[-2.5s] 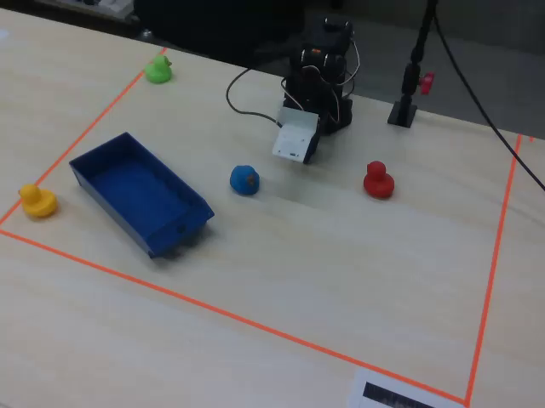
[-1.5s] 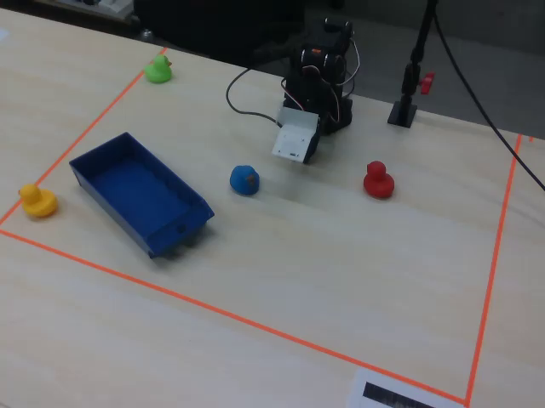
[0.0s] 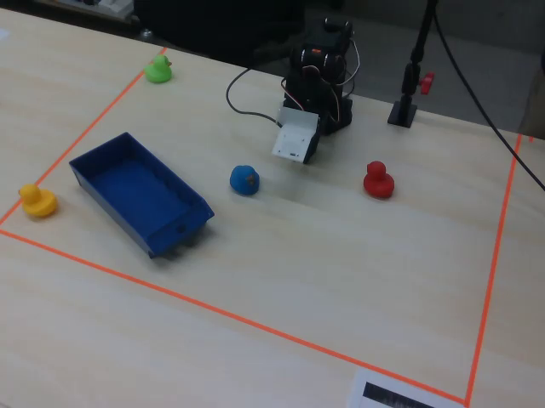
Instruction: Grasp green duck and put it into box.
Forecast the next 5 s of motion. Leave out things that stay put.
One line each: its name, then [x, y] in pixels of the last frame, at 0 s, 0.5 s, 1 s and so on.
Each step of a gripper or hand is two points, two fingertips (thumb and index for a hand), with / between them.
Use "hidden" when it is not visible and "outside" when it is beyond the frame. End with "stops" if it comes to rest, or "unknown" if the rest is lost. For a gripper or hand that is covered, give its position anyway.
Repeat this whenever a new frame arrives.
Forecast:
human hand: outside outside outside outside outside outside outside [540, 104]/[531, 99] [539, 110]/[528, 105] [542, 115]/[533, 109] [541, 118]/[529, 110]
gripper: [296, 163]/[300, 164] [298, 163]/[302, 164] [298, 163]/[302, 164] [276, 163]/[280, 164] [141, 103]/[147, 110] [89, 3]/[75, 11] [167, 37]/[145, 52] [158, 56]/[135, 74] [154, 58]/[133, 77] [167, 66]/[148, 87] [167, 67]/[148, 87]

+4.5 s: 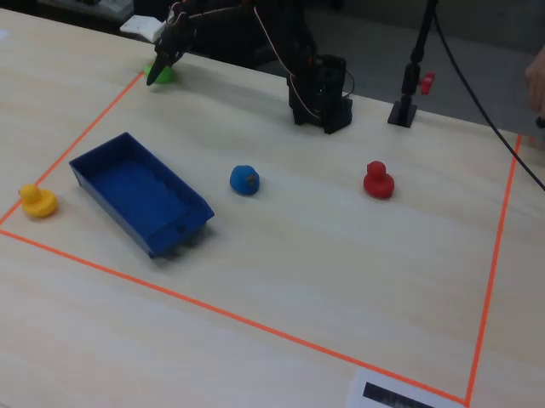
green rubber duck: [159, 71] [159, 71] [159, 71] [139, 56] [111, 57] [123, 113] [137, 166] [145, 209] [145, 218] stops
human hand: [542, 115]/[533, 109] [541, 118]/[529, 110] [542, 116]/[529, 113] [542, 100]/[533, 94] outside outside outside outside outside outside outside
gripper: [167, 66]/[148, 87] [167, 67]/[148, 87] [164, 70]/[155, 82] [157, 65]/[153, 72] [106, 61]/[104, 68] [119, 121]/[122, 127] [127, 174]/[135, 184] [110, 169]/[122, 187] [194, 140]/[197, 142] [288, 160]/[288, 160] [298, 166]/[298, 166]

